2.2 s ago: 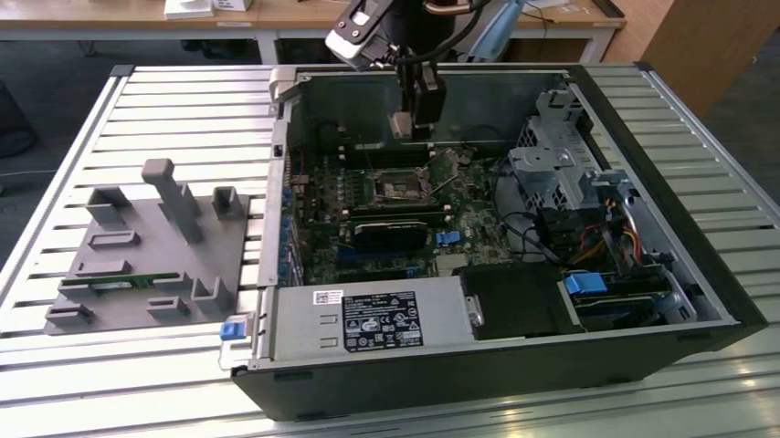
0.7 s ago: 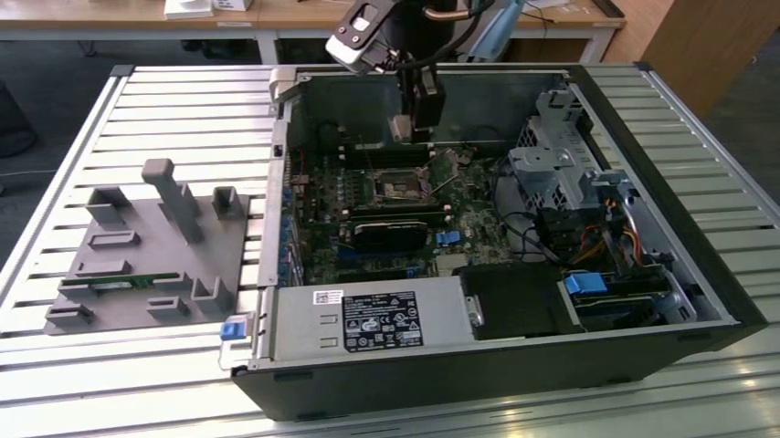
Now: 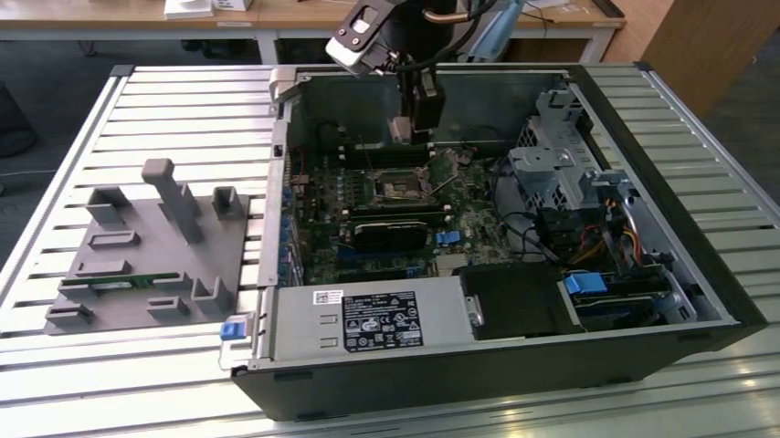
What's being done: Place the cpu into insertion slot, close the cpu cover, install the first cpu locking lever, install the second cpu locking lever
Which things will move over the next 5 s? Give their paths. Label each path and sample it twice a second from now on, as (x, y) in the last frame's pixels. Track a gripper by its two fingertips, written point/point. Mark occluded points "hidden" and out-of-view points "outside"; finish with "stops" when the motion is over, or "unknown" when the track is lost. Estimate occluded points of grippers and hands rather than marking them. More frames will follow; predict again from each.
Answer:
silver CPU chip: (407, 129) (407, 130) (407, 131) (406, 136) (406, 139) (405, 142) (404, 144) (403, 146) (402, 148) stops
gripper: (418, 152)/(410, 128) (417, 153)/(409, 129) (417, 155)/(409, 131) (417, 159)/(409, 135) (415, 162)/(409, 139) (414, 166)/(408, 142) (413, 167)/(407, 144) (412, 167)/(406, 144) (412, 171)/(405, 148) stops

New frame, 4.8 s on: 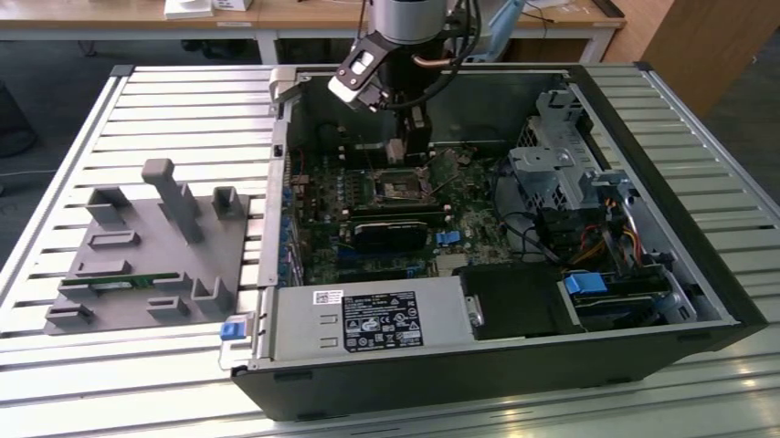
silver CPU chip: (401, 151) (401, 154) (400, 157) (400, 160) (400, 164) (399, 166) (399, 169) (399, 172) (399, 174) stops
gripper: (410, 172)/(404, 150) (409, 176)/(403, 153) (409, 179)/(403, 157) (408, 182)/(402, 160) (407, 186)/(402, 164) (407, 189)/(402, 168) (406, 191)/(401, 169) (406, 193)/(401, 171) (405, 195)/(400, 174) stops

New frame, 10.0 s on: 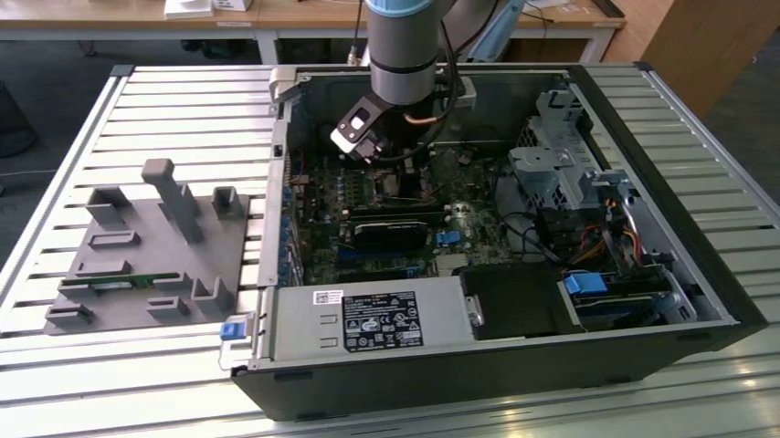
gripper: (404, 206)/(400, 184) (404, 206)/(400, 184) (404, 207)/(400, 183) (404, 207)/(400, 182) (404, 206)/(400, 181) (405, 202)/(400, 177) (403, 198)/(399, 179) (402, 195)/(400, 184) stops

